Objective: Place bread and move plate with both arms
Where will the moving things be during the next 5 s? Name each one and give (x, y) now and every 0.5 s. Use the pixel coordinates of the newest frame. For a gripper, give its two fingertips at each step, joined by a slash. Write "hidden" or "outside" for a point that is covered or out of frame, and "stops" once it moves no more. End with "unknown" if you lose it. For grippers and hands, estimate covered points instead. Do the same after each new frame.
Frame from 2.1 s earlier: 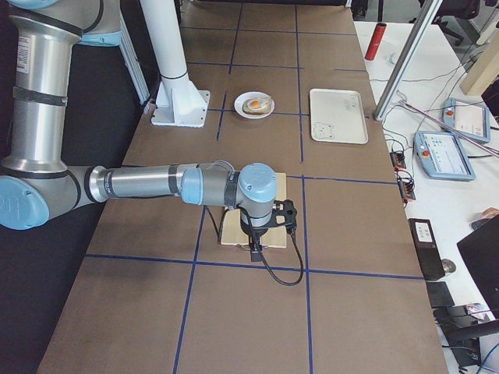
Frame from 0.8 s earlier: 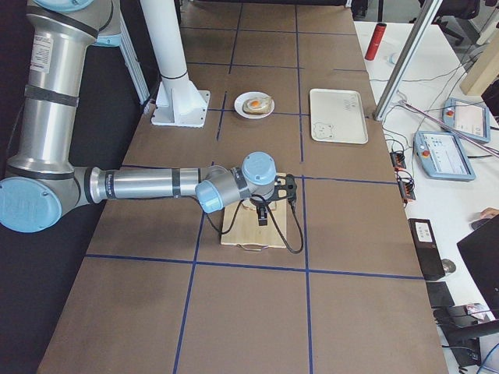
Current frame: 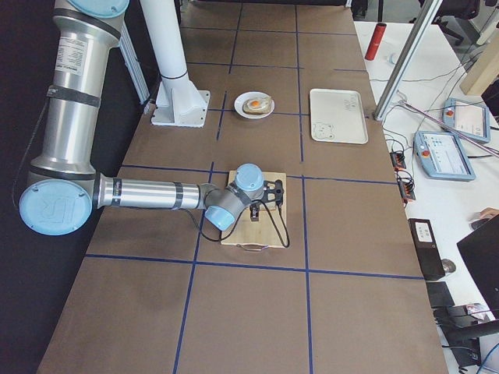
plain bread slice: (259, 200) (259, 200) (259, 200) (259, 199) (258, 192) (257, 185) (261, 160) (268, 124) (268, 104) (262, 101) (256, 99)
robot's right gripper: (256, 197)/(256, 216) (252, 198)/(252, 215) (254, 198)/(254, 213) (254, 202)/(254, 209) (254, 205)/(254, 205) (252, 190)/(252, 190) (255, 161)/(255, 162) (266, 120)/(266, 121) (264, 97)/(264, 98) (257, 93)/(257, 94) (251, 99)/(251, 100)

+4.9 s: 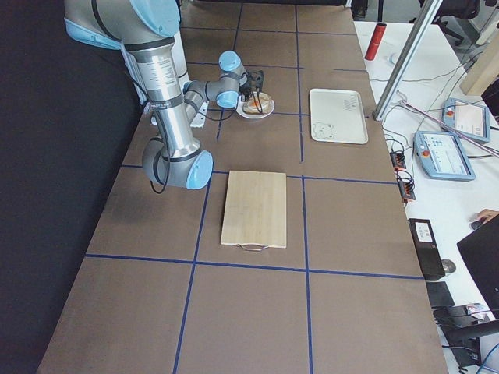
robot's left gripper: outside outside outside outside (288, 1)/(284, 6) (281, 26)/(279, 28) (271, 55)/(272, 57) (262, 81)/(265, 79) (261, 91)/(265, 87) (257, 97)/(259, 93) (254, 99)/(256, 96)
robot's right gripper: (252, 97)/(252, 98) (250, 105)/(250, 105) (255, 104)/(253, 112) (273, 106)/(270, 122) (289, 132)/(291, 150) (275, 190)/(282, 213) (249, 223)/(256, 248) (246, 225)/(252, 251) stops

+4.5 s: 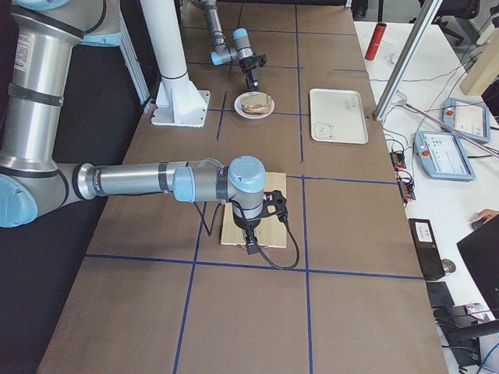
plain bread slice: (256, 101) (256, 100) (256, 98) (269, 97) (297, 96) (320, 97) (327, 99) (335, 102) (338, 104) stops
white round plate: (254, 105) (254, 104) (254, 103) (268, 102) (297, 102) (320, 102) (327, 105) (335, 108) (338, 109) stops
bread slice with fried egg: (257, 105) (257, 104) (257, 103) (271, 103) (300, 102) (323, 103) (330, 106) (338, 108) (342, 110) stops
robot's left gripper: (257, 97)/(260, 93) (254, 99)/(256, 96) (255, 98)/(255, 98) (258, 93)/(258, 93) (289, 94)/(289, 94) (323, 99)/(323, 98) (331, 102)/(333, 101) (330, 91)/(338, 89) (321, 66)/(327, 69) (310, 30)/(307, 38) outside/(290, 6)

